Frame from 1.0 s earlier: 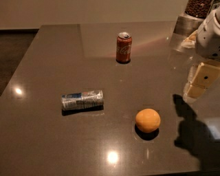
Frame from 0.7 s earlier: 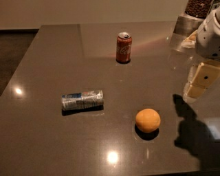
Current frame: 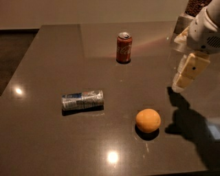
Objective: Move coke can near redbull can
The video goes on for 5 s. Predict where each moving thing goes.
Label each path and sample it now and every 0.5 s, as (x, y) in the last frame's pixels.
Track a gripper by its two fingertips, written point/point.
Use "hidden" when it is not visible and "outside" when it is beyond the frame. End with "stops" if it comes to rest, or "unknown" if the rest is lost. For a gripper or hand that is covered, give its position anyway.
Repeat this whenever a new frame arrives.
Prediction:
red coke can: (124, 47) (124, 47) (124, 47) (124, 47) (124, 47) (124, 47) (124, 47) (123, 47) (121, 46) (115, 50) (107, 55)
robot gripper: (176, 90)/(176, 41) (164, 77)/(171, 34) (152, 65)/(166, 29) (141, 58)/(157, 28) (130, 51)/(147, 28) (121, 50)/(139, 30) (118, 48)/(131, 33) (117, 46)/(125, 35) (115, 45)/(124, 35) (109, 50)/(117, 37) (101, 55)/(108, 41)

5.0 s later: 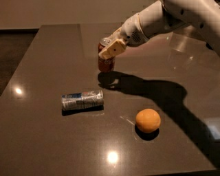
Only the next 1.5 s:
red coke can: (107, 55) (98, 62) (92, 69) (91, 74)
robot gripper: (101, 55)/(108, 41) (93, 63)/(99, 46) (87, 70)/(92, 52) (85, 75)/(90, 57)

